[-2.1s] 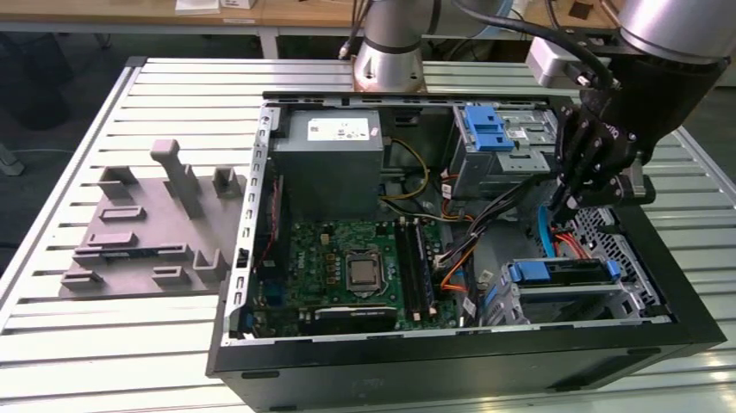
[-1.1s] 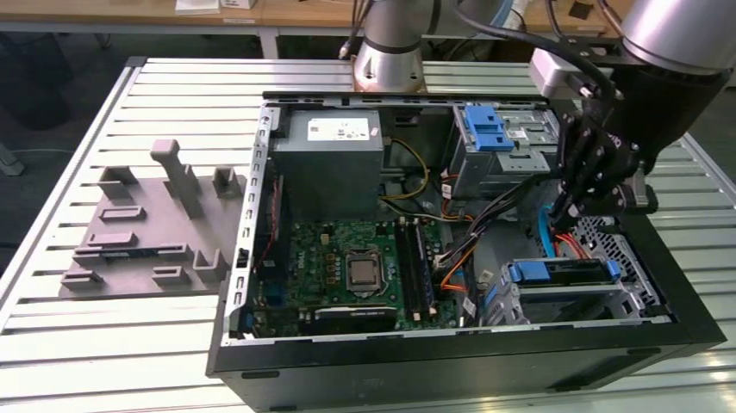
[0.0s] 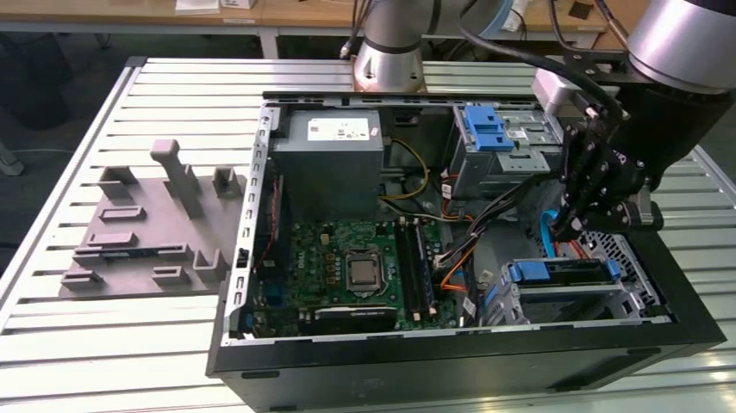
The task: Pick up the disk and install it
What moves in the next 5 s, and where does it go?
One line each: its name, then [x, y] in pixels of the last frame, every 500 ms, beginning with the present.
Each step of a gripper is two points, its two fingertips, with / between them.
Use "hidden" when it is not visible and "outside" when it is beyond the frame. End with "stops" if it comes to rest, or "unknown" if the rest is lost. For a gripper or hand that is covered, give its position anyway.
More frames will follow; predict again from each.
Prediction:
gripper: [563, 229]/[565, 234] [562, 227]/[565, 232] [563, 232]/[565, 237] [563, 239]/[565, 244] [563, 241]/[566, 246] [565, 244]/[567, 249] [567, 250]/[569, 255] stops

